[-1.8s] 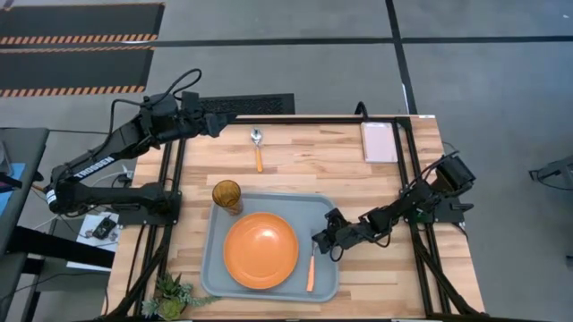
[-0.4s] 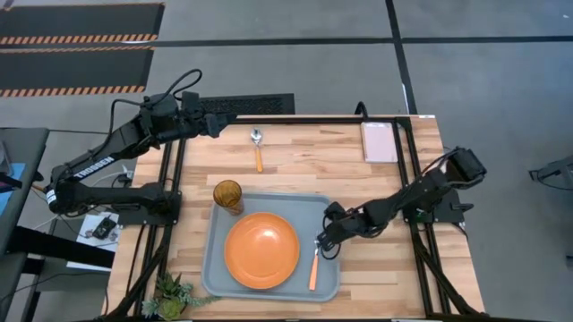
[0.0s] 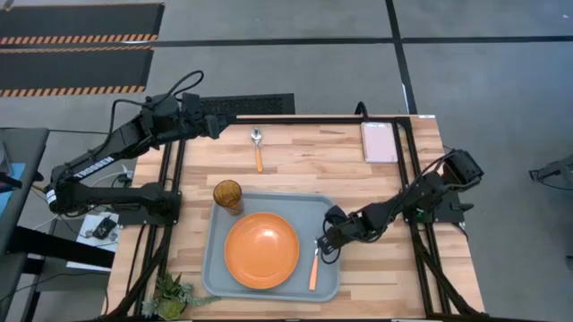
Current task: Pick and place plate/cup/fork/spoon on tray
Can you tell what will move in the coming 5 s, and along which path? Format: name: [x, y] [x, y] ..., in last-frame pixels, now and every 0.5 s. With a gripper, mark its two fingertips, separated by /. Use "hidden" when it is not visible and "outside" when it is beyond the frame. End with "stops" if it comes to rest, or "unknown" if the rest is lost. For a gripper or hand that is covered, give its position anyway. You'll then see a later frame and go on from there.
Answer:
robot's left gripper: [230, 115]/[235, 116] [229, 115]/[235, 117] [229, 115]/[235, 117] [229, 115]/[235, 117] [229, 115]/[235, 117] [229, 114]/[234, 116] [236, 120]/[244, 122] [251, 146]/[260, 147] [255, 152]/[264, 152] [257, 154]/[257, 154] [263, 151]/[264, 151]
robot's right gripper: [325, 237]/[326, 236] [325, 233]/[325, 232] [320, 236]/[321, 235] [317, 235]/[318, 234] [317, 234]/[318, 233] [312, 197]/[315, 195] [306, 177]/[312, 174] [345, 173]/[351, 170] [344, 185]/[350, 181] [343, 187]/[348, 183] [339, 177]/[345, 175]

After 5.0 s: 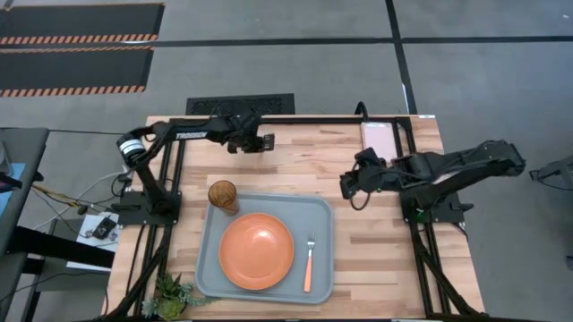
orange-handled spoon: hidden [277, 177] [280, 181] [280, 181] [280, 180] [278, 179] [290, 172] [310, 161] [327, 154] [330, 158] [329, 163]
robot's left gripper: [263, 151]/[264, 151] [266, 150]/[266, 150] [271, 157]/[278, 164] [275, 174]/[281, 180] [279, 174]/[284, 181] [280, 175]/[281, 177] [289, 169]/[289, 169] [317, 159]/[317, 159] [334, 148]/[333, 149] [336, 154]/[335, 154] [336, 164]/[335, 164]
robot's right gripper: [339, 177]/[345, 175] [327, 177]/[333, 173] [346, 188]/[352, 184] [346, 195]/[352, 191] [348, 195]/[354, 191] [348, 195]/[354, 192] [347, 187]/[352, 183] [361, 166]/[364, 160] [363, 146]/[365, 136] [360, 148]/[362, 128] [354, 152]/[354, 137]

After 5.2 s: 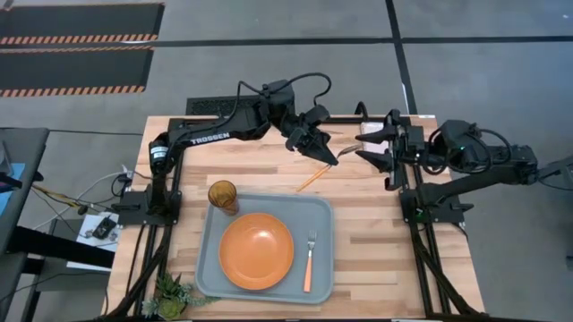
orange-handled spoon: [329, 165] [329, 167] [331, 163] [338, 168] [334, 208] [317, 248] [314, 262] [320, 260] stops
robot's left gripper: [336, 164]/[335, 165] [334, 166]/[334, 166] [336, 165]/[336, 165] [335, 151]/[333, 151] [305, 116]/[305, 116] [282, 101]/[280, 103] [274, 104]/[273, 108] [275, 102]/[274, 106] [275, 99]/[275, 102] [275, 98]/[275, 102] [271, 95]/[270, 98]
robot's right gripper: [357, 151]/[357, 136] [355, 152]/[354, 146] [354, 148]/[354, 148] [369, 139]/[369, 138] [344, 190]/[344, 190] [323, 226]/[323, 225] [320, 238]/[320, 238] [324, 236]/[324, 236] [327, 237]/[328, 236] [327, 237]/[329, 235] [323, 228]/[324, 226]

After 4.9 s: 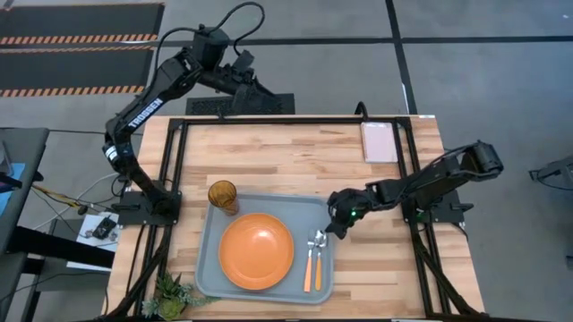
robot's left gripper: [275, 98]/[275, 102] [235, 71]/[234, 79] [220, 98]/[220, 105] [209, 135]/[207, 141] [207, 146]/[204, 152] [210, 159]/[208, 164] [212, 159]/[211, 162] [214, 154]/[214, 157] [216, 156]/[217, 159] [219, 165]/[219, 168] [220, 166]/[221, 169]
robot's right gripper: [325, 232]/[326, 230] [331, 192]/[330, 190] [353, 168]/[350, 165] [359, 191]/[355, 188] [392, 178]/[388, 175] [380, 189]/[377, 185] [371, 193]/[368, 189] [370, 195]/[367, 192] [370, 195]/[367, 192] [366, 197]/[364, 194] [363, 199]/[361, 195]

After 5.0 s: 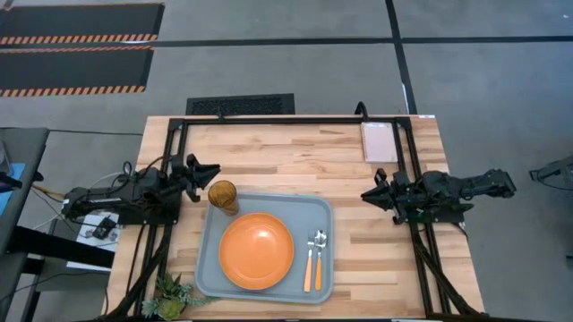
robot's left gripper: [220, 166]/[221, 170] [222, 169]/[223, 173] [222, 169]/[223, 173] [216, 158]/[216, 160] [200, 149]/[198, 151] [207, 159]/[204, 161] [206, 154]/[204, 156] stops
robot's right gripper: [363, 199]/[361, 195] [360, 203]/[358, 199] [360, 203]/[358, 199] [376, 175]/[374, 172] [361, 172]/[359, 171] [342, 185]/[341, 185] [333, 211]/[334, 211] [329, 223]/[329, 223] [324, 220]/[324, 220] [325, 216]/[325, 216] [327, 207]/[327, 207]

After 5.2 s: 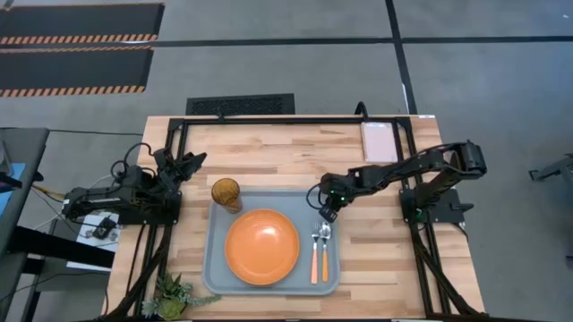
robot's left gripper: [207, 154]/[205, 156] [214, 161]/[213, 163] [218, 163]/[218, 166] [221, 169]/[222, 171] stops
robot's right gripper: [325, 207]/[325, 207] [330, 182]/[330, 180] [360, 180]/[360, 178] stops

